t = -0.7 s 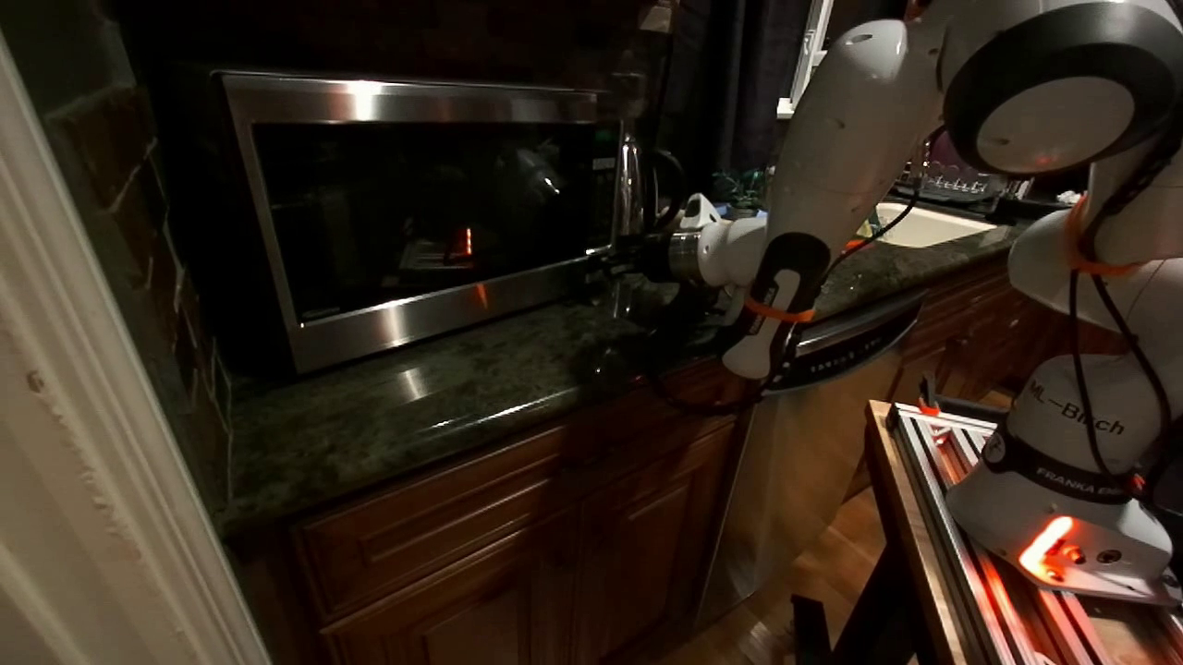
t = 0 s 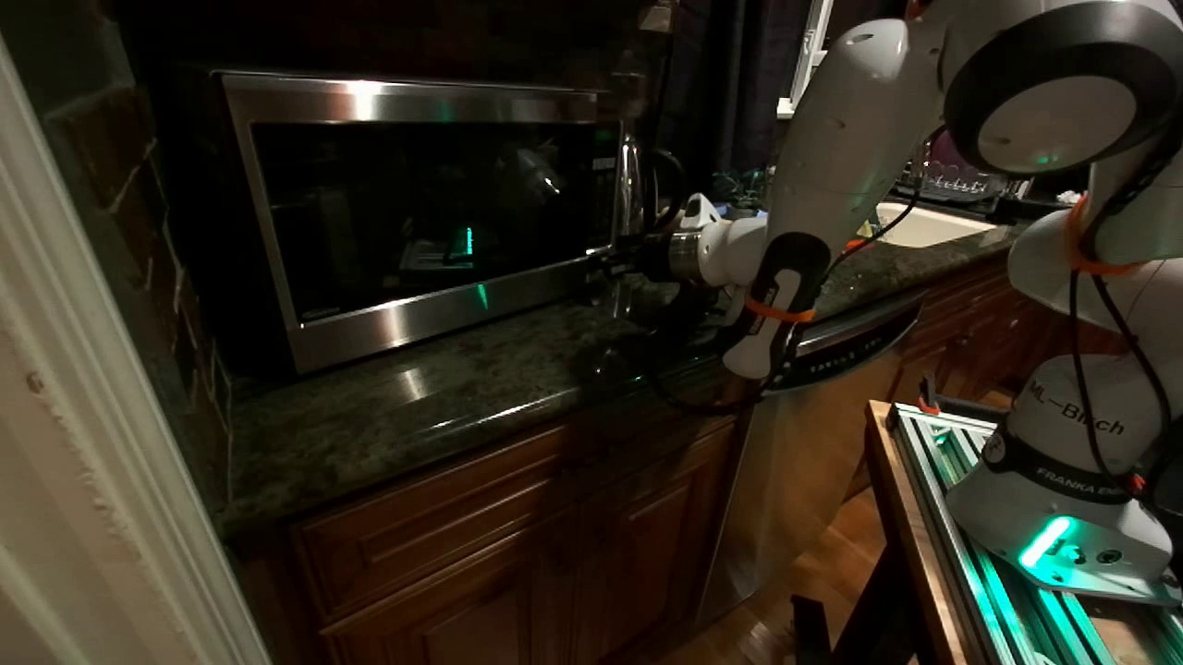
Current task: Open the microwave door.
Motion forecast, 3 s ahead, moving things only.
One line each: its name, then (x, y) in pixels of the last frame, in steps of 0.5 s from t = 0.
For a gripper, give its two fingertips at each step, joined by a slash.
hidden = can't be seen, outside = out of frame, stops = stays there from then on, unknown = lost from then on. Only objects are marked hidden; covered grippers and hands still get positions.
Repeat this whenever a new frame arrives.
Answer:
gripper: (596, 263)/(596, 263) (595, 268)/(595, 268) (598, 303)/(598, 304) (600, 294)/(599, 294) (582, 288)/(582, 288) (600, 266)/(585, 267) (717, 213)/(687, 216)

